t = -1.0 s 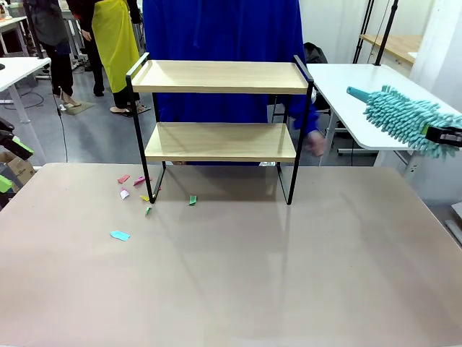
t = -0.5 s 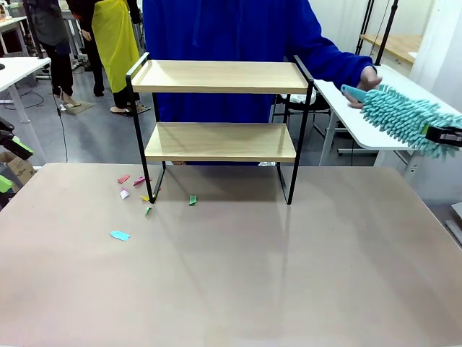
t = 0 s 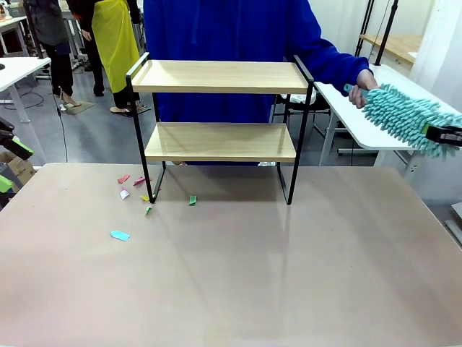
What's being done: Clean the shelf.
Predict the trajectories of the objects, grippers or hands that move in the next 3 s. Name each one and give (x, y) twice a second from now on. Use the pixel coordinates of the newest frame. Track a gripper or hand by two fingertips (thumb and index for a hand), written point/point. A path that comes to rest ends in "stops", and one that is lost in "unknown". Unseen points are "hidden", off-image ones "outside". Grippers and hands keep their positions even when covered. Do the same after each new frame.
teal microfiber duster: (406, 119) (404, 117) (404, 111) (404, 119) (369, 131) (325, 145) (298, 154)
human hand: (375, 90)/(359, 107) (373, 89)/(357, 106) (370, 85)/(357, 102) (373, 90)/(359, 107) (347, 104)/(336, 117) (313, 121)/(306, 128) (292, 131)/(289, 135)
robot's right gripper: (433, 131)/(422, 130) (437, 131)/(416, 130) (461, 88)/(435, 80) outside outside stops

